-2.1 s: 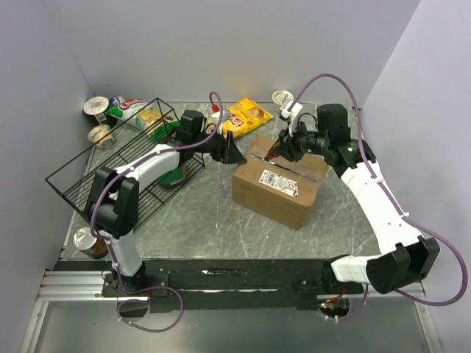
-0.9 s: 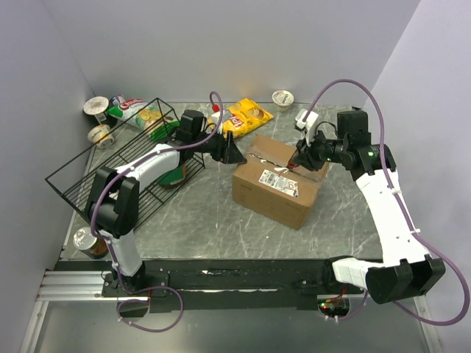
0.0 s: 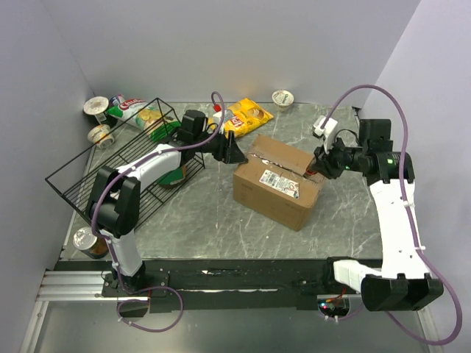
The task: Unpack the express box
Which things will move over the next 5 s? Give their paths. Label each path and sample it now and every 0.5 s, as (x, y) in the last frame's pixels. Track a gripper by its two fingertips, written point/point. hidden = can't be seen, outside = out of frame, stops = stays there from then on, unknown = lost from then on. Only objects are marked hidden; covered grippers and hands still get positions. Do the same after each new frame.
brown cardboard box: (280, 182) (280, 182) (283, 182) (283, 182) (279, 181) (274, 181) (269, 182) stops
red box cutter: (313, 168) (324, 174) (332, 178) (342, 180) (331, 176) (330, 162) (329, 149) (327, 141) (322, 147) (321, 148) (320, 151)
robot's left gripper: (239, 157)/(246, 161) (240, 157)/(247, 161) (241, 156)/(248, 161) (243, 150)/(250, 158) (225, 152)/(234, 160) (224, 176)/(229, 188) (213, 162)/(216, 179) (247, 132)/(255, 144) (251, 138)/(259, 148) stops
robot's right gripper: (312, 167)/(315, 162) (322, 171)/(325, 167) (330, 176)/(334, 171) (347, 169)/(353, 166) (328, 170)/(333, 169) (311, 155)/(316, 153) (328, 143)/(333, 142) (328, 139)/(333, 138) (327, 143)/(331, 144) stops

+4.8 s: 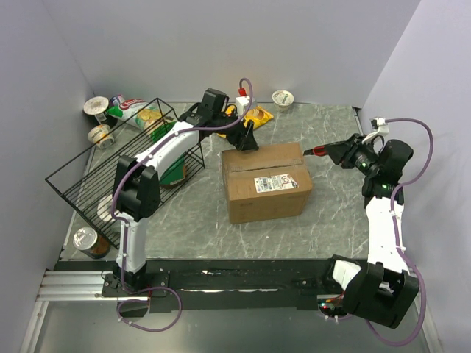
brown cardboard box: (266, 182) (266, 182) (265, 183) (265, 183) (264, 180) (264, 175) (258, 173) stops
red box cutter: (320, 151) (320, 152) (321, 153) (321, 154) (319, 150) (321, 151) (313, 144) (305, 137) (308, 135) (305, 138) (304, 138)
robot's left gripper: (251, 139)/(259, 149) (251, 139)/(260, 149) (253, 138)/(261, 148) (263, 135)/(267, 151) (274, 164)/(275, 182) (276, 159)/(279, 177) (272, 160)/(275, 178) (271, 160)/(273, 179) (273, 157)/(276, 176) stops
robot's right gripper: (326, 146)/(330, 146) (326, 148)/(329, 148) (326, 151)/(330, 151) (326, 149)/(329, 149) (324, 145)/(327, 145) (326, 150)/(330, 150) (317, 139)/(321, 139) (309, 132)/(312, 133) (312, 131)/(316, 131) (308, 134)/(312, 133) (307, 134)/(311, 134)

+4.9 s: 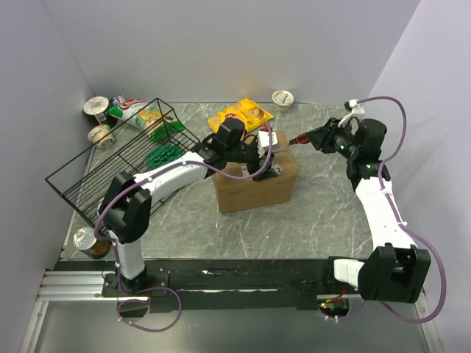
brown cardboard box: (255, 171) (255, 171) (255, 171) (255, 171) (255, 171) (255, 171) (257, 165) (258, 163) (258, 159) (263, 157) (264, 155)
robot's left gripper: (274, 156)/(277, 175) (274, 156)/(278, 174) (274, 156)/(278, 174) (274, 156)/(278, 174) (274, 155)/(278, 173) (274, 155)/(279, 173) (274, 151)/(280, 164) (273, 149)/(280, 166) (277, 152)/(280, 173) (281, 147)/(288, 164) (283, 147)/(291, 162)

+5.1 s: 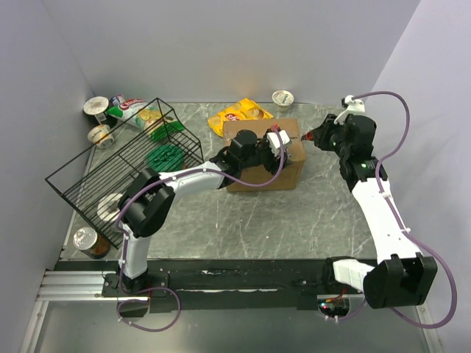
brown cardboard box: (264, 155) (264, 155) (264, 155) (264, 155) (264, 155) (264, 156) (265, 158) (264, 159) (264, 159) (261, 163) (257, 170)
red box cutter: (311, 135) (313, 140) (318, 145) (319, 138) (314, 155) (296, 166) (299, 134) (313, 137) (302, 180) (306, 165) (303, 159)
robot's left gripper: (283, 147)/(291, 161) (284, 147)/(291, 161) (284, 143)/(292, 160) (239, 99)/(257, 113) (207, 103)/(223, 113) (217, 113)/(229, 124) (243, 155)/(245, 173) (223, 104)/(234, 122) (229, 113)/(239, 120) (220, 144)/(228, 150) (214, 166)/(217, 177)
robot's right gripper: (313, 132)/(318, 132) (313, 137)/(319, 137) (319, 140)/(324, 140) (319, 130)/(325, 130) (317, 153)/(322, 152) (294, 166)/(298, 164) (289, 122)/(293, 120) (316, 129)/(321, 128) (301, 177)/(306, 175) (304, 158)/(309, 156) (301, 153)/(306, 151)

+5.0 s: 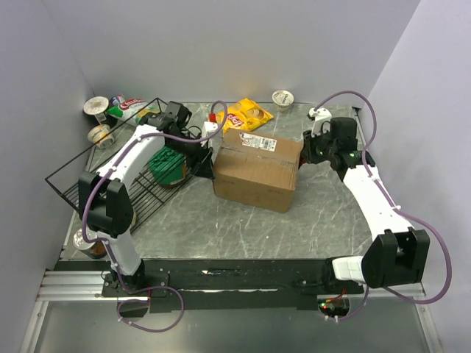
red box cutter: (302, 158) (301, 148) (325, 130) (320, 138) (316, 141) (313, 145) (312, 145) (311, 145) (311, 149) (311, 153) (309, 155)
robot's left gripper: (214, 167)/(216, 178) (214, 172)/(214, 184) (232, 116)/(238, 135) (254, 118)/(261, 132) (255, 125)/(263, 138) (255, 125)/(263, 138) (255, 125)/(263, 138) (259, 129)/(265, 137) (265, 134)/(265, 134) (267, 136)/(267, 136) (264, 132)/(267, 138)
robot's right gripper: (301, 152)/(306, 151) (298, 144)/(303, 142) (334, 121)/(339, 121) (323, 134)/(328, 135) (321, 135)/(325, 136) (317, 139)/(321, 140) (316, 139)/(320, 140) (314, 141)/(319, 142) (314, 144)/(318, 145) (313, 149)/(318, 150) (312, 152)/(317, 152)

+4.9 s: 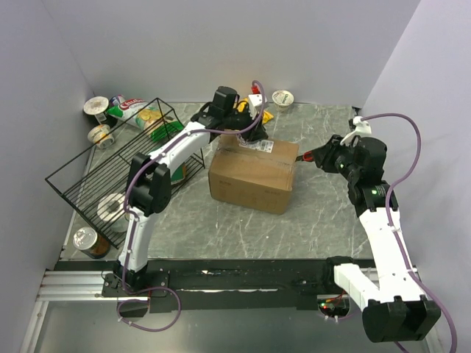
brown cardboard box: (253, 173) (252, 179) (254, 186) (256, 187) (257, 188) (257, 188) (256, 188) (254, 186) stops
red box cutter: (310, 156) (303, 148) (301, 145) (303, 150) (306, 157) (308, 161) (309, 163) (309, 169) (311, 177) (315, 184) (315, 162)
robot's left gripper: (265, 132)/(268, 137) (253, 138)/(256, 145) (248, 138)/(254, 149) (266, 154)/(268, 160) (268, 156)/(269, 158) (269, 156)/(270, 158) (268, 154)/(270, 157) (268, 152)/(270, 154) (268, 150)/(270, 153) (267, 147)/(269, 150) (267, 147)/(269, 150)
robot's right gripper: (312, 152)/(317, 153) (306, 137)/(310, 137) (301, 137)/(306, 136) (304, 145)/(308, 144) (307, 155)/(311, 154) (309, 159)/(314, 158) (310, 161)/(315, 161) (311, 171)/(316, 171) (312, 177)/(317, 176) (317, 190)/(322, 189) (323, 157)/(329, 156)

